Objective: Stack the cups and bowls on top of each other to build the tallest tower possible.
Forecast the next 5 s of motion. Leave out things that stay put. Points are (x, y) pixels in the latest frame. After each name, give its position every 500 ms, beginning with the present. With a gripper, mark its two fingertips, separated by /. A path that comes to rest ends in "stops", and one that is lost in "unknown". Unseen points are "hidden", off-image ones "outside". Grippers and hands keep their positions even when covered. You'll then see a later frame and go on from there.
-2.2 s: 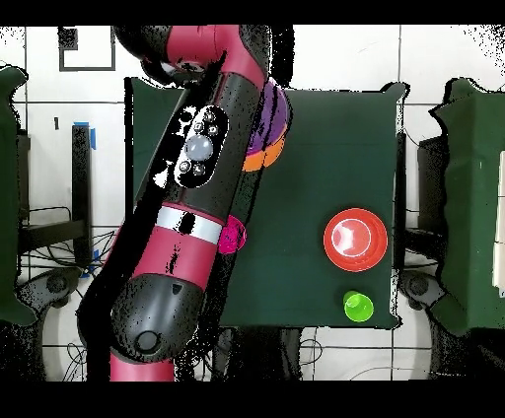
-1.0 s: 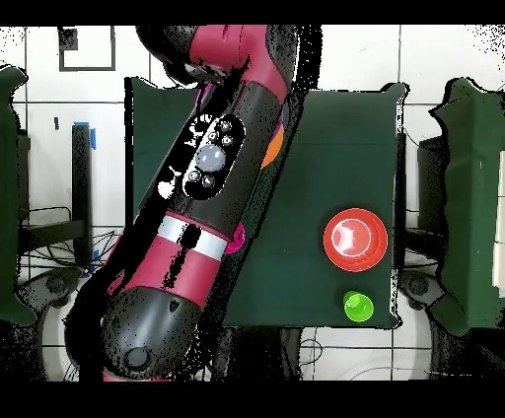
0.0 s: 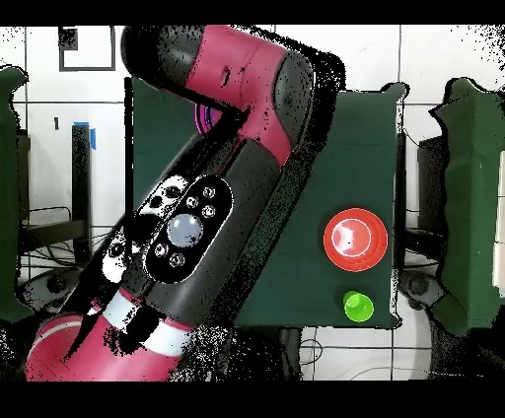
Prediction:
gripper: (263, 81)/(265, 103) (330, 102)/(332, 123) (374, 150)/(378, 169) (355, 186)/(360, 203) (330, 202)/(336, 217) (332, 215)/(339, 230) (339, 232)/(346, 247) (341, 252)/(347, 267) (343, 262)/(350, 277) (353, 267)/(360, 281) (359, 274)/(366, 288)

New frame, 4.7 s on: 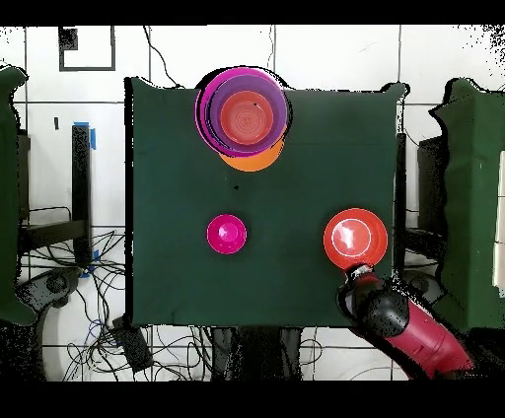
gripper: (358, 269)/(365, 283) (356, 275)/(363, 289) (347, 273)/(354, 286) (343, 272)/(350, 285) (333, 277)/(338, 286) (332, 281)/(332, 281) (336, 284)/(336, 284) (339, 291)/(339, 291) (340, 292)/(340, 293) (338, 289)/(346, 301) (346, 295)/(353, 308)

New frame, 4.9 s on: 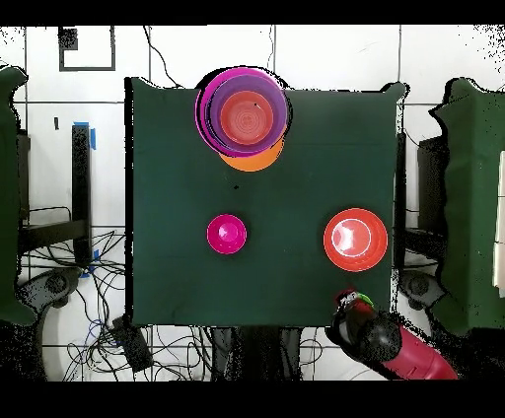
small green cup: (358, 306) (358, 306) (356, 310) (355, 315) (357, 318) (361, 310) (365, 294) (368, 277) (370, 258) (379, 226) (386, 191)
gripper: (345, 295)/(353, 308) (346, 298)/(353, 311) (341, 304)/(348, 317) (343, 312)/(347, 319) (349, 312)/(349, 312) (349, 306)/(349, 306) (353, 283)/(353, 283) (355, 269)/(355, 269) (357, 245)/(357, 245) (368, 212)/(368, 212) (378, 176)/(378, 176)

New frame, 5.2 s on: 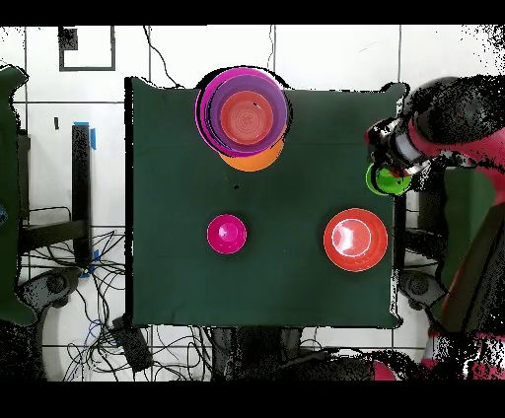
small green cup: (390, 175) (375, 155) (351, 137) (322, 124) (300, 115) (284, 109) (279, 101) (276, 94) (267, 90) (255, 91) (242, 102)
gripper: (379, 161)/(379, 161) (370, 135)/(370, 135) (340, 122)/(340, 122) (314, 105)/(314, 105) (289, 93)/(289, 93) (278, 88)/(278, 88) (278, 82)/(278, 82) (274, 73)/(274, 73) (265, 70)/(265, 70) (252, 72)/(252, 72) (239, 85)/(239, 85)

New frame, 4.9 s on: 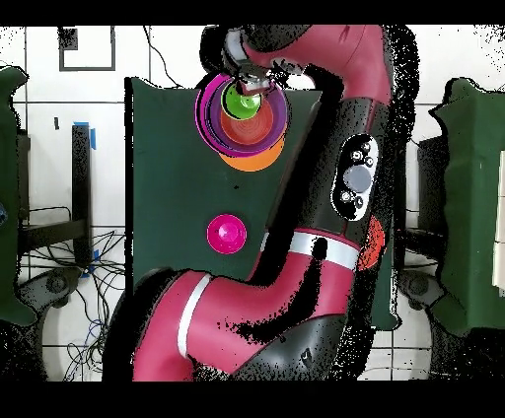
small green cup: (242, 101) (240, 106) (241, 107) (242, 107) (244, 106) (246, 112) (248, 118) stops
gripper: (240, 83)/(240, 83) (238, 88)/(238, 88) (239, 88)/(239, 88) (239, 88)/(239, 88) (243, 87)/(243, 87) (245, 94)/(245, 94) (247, 101)/(247, 101) stops

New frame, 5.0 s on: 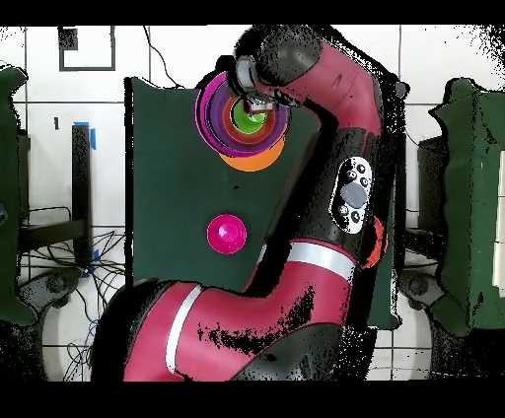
gripper: (249, 98)/(249, 98) (245, 100)/(245, 100) (246, 99)/(246, 99) (249, 90)/(250, 109) (249, 91)/(250, 109) (246, 93)/(248, 112) (253, 95)/(255, 114) (254, 93)/(256, 113) (261, 105)/(263, 125) (285, 129)/(287, 148) (305, 147)/(307, 165)

